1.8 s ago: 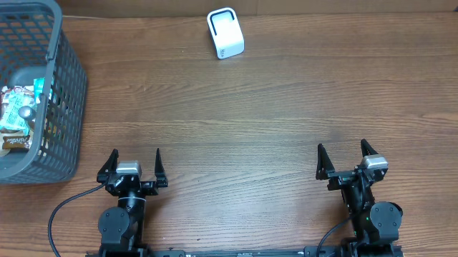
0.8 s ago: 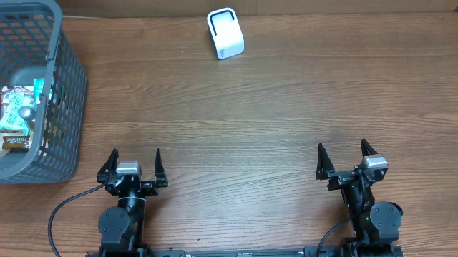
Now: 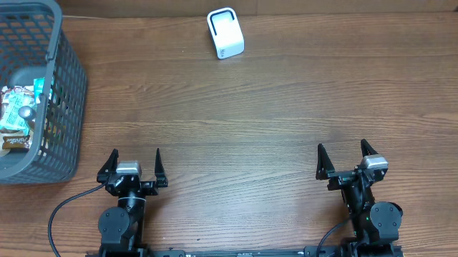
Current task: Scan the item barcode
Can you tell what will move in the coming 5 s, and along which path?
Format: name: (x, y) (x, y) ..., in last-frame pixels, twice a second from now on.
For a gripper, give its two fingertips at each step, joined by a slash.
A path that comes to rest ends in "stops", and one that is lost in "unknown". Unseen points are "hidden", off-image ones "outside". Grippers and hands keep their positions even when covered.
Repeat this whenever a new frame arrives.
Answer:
robot's left gripper: (118, 151)/(157, 150) (118, 151)/(157, 150) (118, 151)/(157, 150) (118, 151)/(157, 150) (118, 151)/(157, 150) (118, 151)/(157, 150) (121, 150)/(160, 151) (122, 146)/(163, 150) (94, 134)/(143, 133) (118, 105)/(160, 97) (81, 98)/(125, 82)

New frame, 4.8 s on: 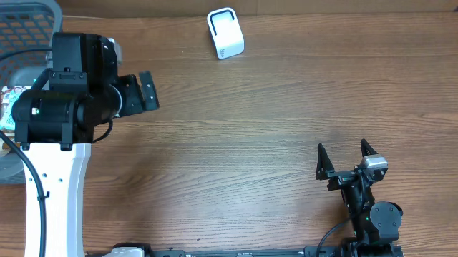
robot's left gripper: (109, 100)/(152, 88) (23, 109)/(66, 84) outside/(26, 92) outside/(24, 102) (7, 130)/(43, 110) (27, 132)/(58, 114) (31, 129)/(59, 113) (31, 124)/(59, 107) (23, 117)/(53, 100) (29, 111)/(54, 99) (31, 115)/(54, 104)

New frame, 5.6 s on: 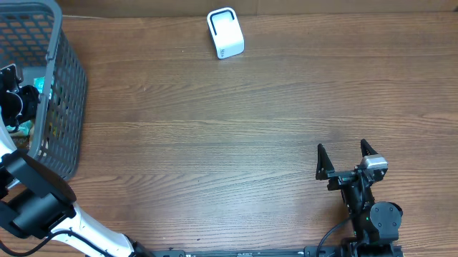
yellow bottle with silver cap: hidden hidden (11, 36) (85, 60) (186, 94) (286, 128) stops
robot's left gripper: (35, 113)/(49, 106) (24, 107)/(36, 101) outside (100, 42)/(115, 38) (227, 70)/(241, 71) (292, 109)/(304, 112) (294, 113)/(306, 115) (291, 114)/(303, 115) (283, 119)/(301, 122) (281, 117)/(307, 120) (260, 54)/(292, 51)

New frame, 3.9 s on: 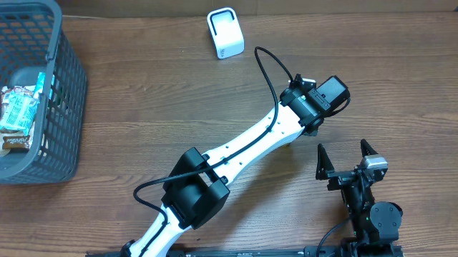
robot's left gripper: (284, 119)/(300, 121) (280, 119)/(306, 122) (272, 64)/(303, 63) (155, 49)/(186, 35) (69, 80)/(96, 59) (52, 87)/(79, 66) (17, 103)/(47, 74) outside/(6, 75) outside (5, 106)/(35, 81) (30, 95)/(59, 76)

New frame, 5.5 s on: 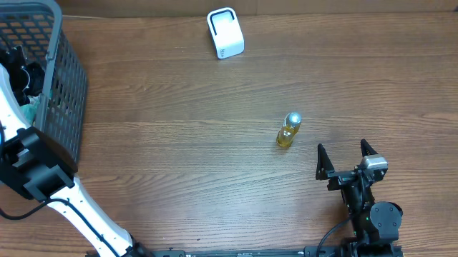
small teal tissue pack: hidden hidden hidden hidden hidden (165, 44) hidden hidden (268, 116) stops
robot's left gripper: (32, 101)/(63, 84) (38, 108)/(68, 91) (49, 111)/(68, 100) (20, 91)/(40, 77) outside/(17, 49) (110, 71)/(138, 64) (205, 105)/(229, 104) (236, 137)/(259, 136) (233, 139)/(258, 138) (232, 135)/(260, 133) (224, 96)/(244, 93)

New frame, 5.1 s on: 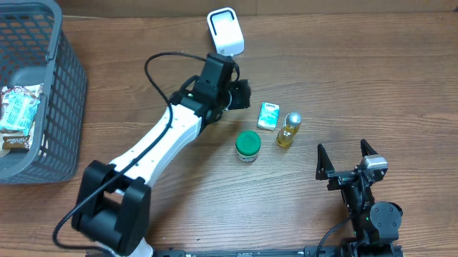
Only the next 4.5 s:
small teal tissue pack: (268, 116) (268, 116) (265, 115) (260, 114) (260, 114) (260, 114) (260, 114) (260, 114) (250, 114) (250, 114)
robot's left gripper: (231, 92)/(251, 90) (251, 102)/(267, 103) (255, 109)/(261, 110) (225, 115)/(232, 115) (212, 103)/(226, 103) (244, 95)/(267, 98) (246, 104)/(267, 108) (245, 106)/(263, 110) (221, 110)/(233, 111) (226, 103)/(239, 104)

